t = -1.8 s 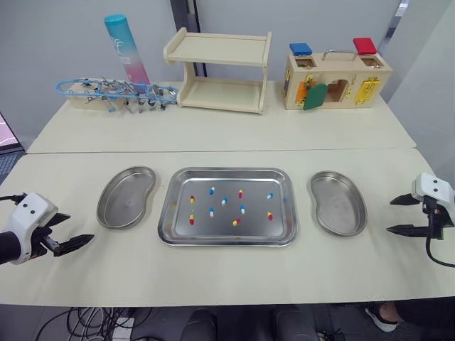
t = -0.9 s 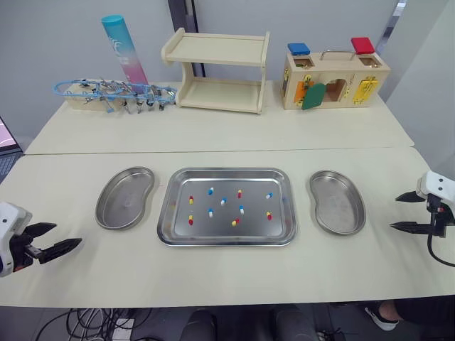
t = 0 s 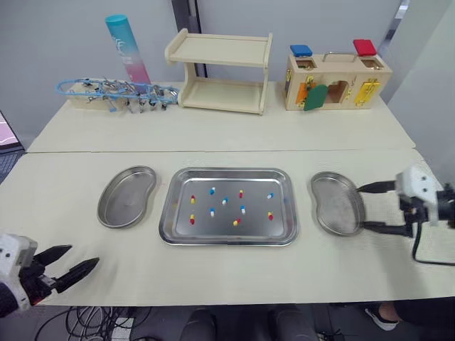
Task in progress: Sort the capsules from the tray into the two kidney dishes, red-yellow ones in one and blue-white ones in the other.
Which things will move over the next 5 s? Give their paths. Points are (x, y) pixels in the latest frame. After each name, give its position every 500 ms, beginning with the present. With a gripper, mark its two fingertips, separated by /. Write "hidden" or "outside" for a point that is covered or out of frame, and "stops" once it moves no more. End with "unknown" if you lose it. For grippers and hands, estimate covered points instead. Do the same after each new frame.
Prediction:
red-yellow capsule: (192, 220) (200, 217) (196, 218) (197, 218) (197, 218) (198, 217) (198, 217) (198, 217) (196, 215) hidden (144, 205)
left gripper: (72, 246)/(100, 259) (98, 219)/(127, 234) (169, 207)/(181, 229) (182, 207)/(188, 228) (194, 208)/(195, 227) (202, 208)/(201, 227) (202, 209)/(201, 228) (200, 212)/(200, 224) (200, 210)/(199, 217) (129, 188)/(134, 193) (117, 178)/(135, 188)
right gripper: (356, 190)/(358, 224) (294, 222)/(284, 258) (268, 234)/(258, 274) (266, 235)/(254, 274) (263, 236)/(250, 275) (262, 236)/(248, 273) (262, 233)/(248, 271) (262, 230)/(248, 268) (261, 227)/(247, 265) (256, 223)/(246, 263) (253, 223)/(245, 263)

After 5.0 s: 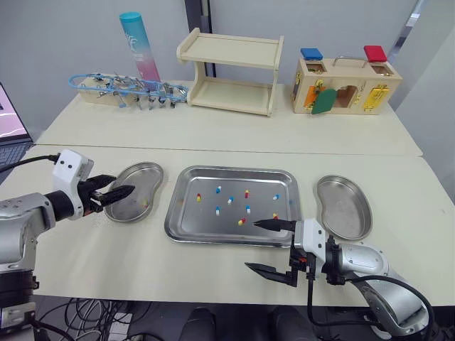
red-yellow capsule: (144, 205) (143, 208) (141, 211) stops
red-yellow capsule: (199, 198) (200, 198) (199, 198) (197, 198) (195, 199) (198, 198) (198, 198) (198, 198) (198, 198) (204, 204) (212, 212)
left gripper: (117, 178)/(135, 188) (73, 196)/(100, 205) (49, 214)/(82, 223) (54, 232)/(87, 240) (59, 249)/(92, 258) (86, 235)/(116, 250) (140, 199)/(159, 224) (188, 184)/(194, 208) (198, 187)/(200, 208) (200, 188)/(201, 206) (202, 188)/(203, 204)
right gripper: (253, 223)/(245, 263) (287, 216)/(279, 253) (316, 210)/(310, 246) (340, 206)/(336, 242) (363, 202)/(362, 238) (304, 216)/(295, 251) (271, 227)/(259, 263) (265, 227)/(251, 262) (264, 227)/(250, 263) (263, 226)/(249, 261) (262, 224)/(247, 260)

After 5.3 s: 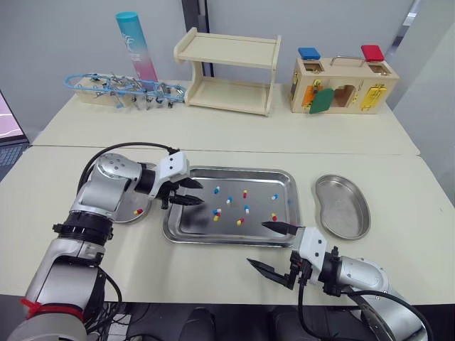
left gripper: (203, 188)/(204, 202) (191, 194)/(193, 208) (140, 219)/(149, 230) (125, 234)/(136, 243) (184, 219)/(189, 230) (207, 213)/(210, 224) (214, 212)/(217, 223) (221, 211)/(225, 222) (221, 210)/(223, 215) (180, 195)/(182, 199) (116, 181)/(121, 185)
right gripper: (261, 223)/(247, 259) (262, 224)/(248, 259) (271, 225)/(260, 261) (279, 226)/(272, 263) (277, 227)/(269, 264) (273, 228)/(263, 264) (271, 228)/(261, 265) (270, 229)/(259, 266) (269, 228)/(258, 265) (262, 221)/(251, 259) (252, 213)/(243, 253)

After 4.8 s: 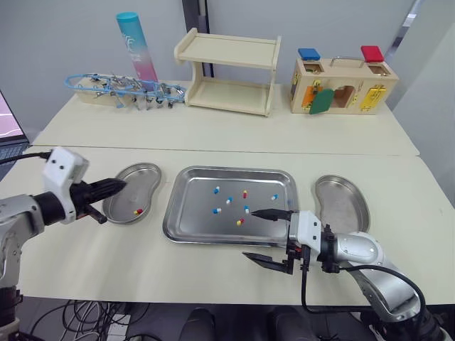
left gripper: (124, 181)/(127, 184) (102, 182)/(114, 187) (89, 188)/(107, 196) (109, 212)/(128, 231) (129, 237)/(148, 266) (163, 234)/(180, 266) (164, 236)/(182, 268) (164, 235)/(183, 267) (167, 233)/(186, 264) (170, 230)/(189, 262) (183, 227)/(200, 262)
right gripper: (251, 213)/(242, 253) (253, 213)/(245, 252) (268, 213)/(260, 251) (333, 214)/(323, 248) (399, 216)/(386, 246) (358, 192)/(353, 227) (256, 195)/(257, 221) (243, 197)/(243, 214) (252, 196)/(253, 206) (262, 195)/(263, 198) (316, 196)/(313, 204)

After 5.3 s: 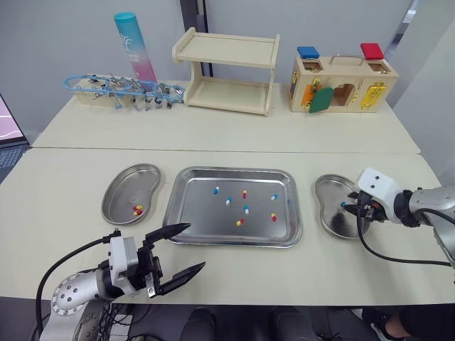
left gripper: (191, 224)/(206, 262) (165, 219)/(185, 251) (135, 217)/(158, 243) (74, 224)/(105, 241) (42, 234)/(75, 249) (108, 230)/(133, 253) (152, 225)/(172, 251) (158, 225)/(179, 249) (157, 226)/(180, 249) (159, 226)/(181, 249) (161, 225)/(184, 248)
right gripper: (348, 196)/(343, 207) (353, 202)/(346, 223) (383, 210)/(375, 231) (401, 216)/(389, 239) (401, 217)/(388, 244) (402, 222)/(390, 250) (353, 201)/(346, 234) (261, 185)/(257, 210) (217, 186)/(213, 199) (212, 186)/(210, 196) (210, 186)/(209, 195)

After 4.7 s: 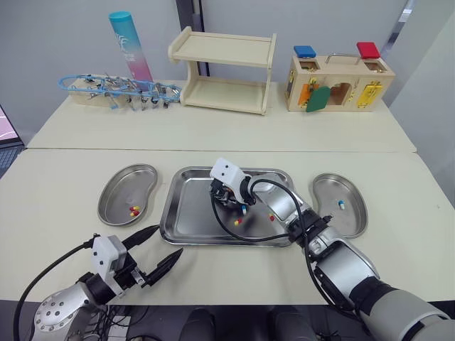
left gripper: (160, 226)/(183, 249) (162, 224)/(185, 247) (164, 222)/(187, 246) (168, 223)/(189, 249) (215, 225)/(224, 266) (227, 220)/(235, 261) (219, 214)/(229, 254) (181, 210)/(197, 243) (50, 215)/(82, 230) (27, 229)/(59, 244) (47, 233)/(75, 251)
right gripper: (211, 186)/(210, 195) (210, 186)/(210, 194) (213, 186)/(213, 191) (210, 185)/(209, 188) (308, 193)/(307, 197) (350, 198)/(347, 202) (349, 192)/(341, 206) (354, 191)/(343, 213) (381, 205)/(374, 232) (399, 213)/(392, 244) (389, 211)/(383, 244)

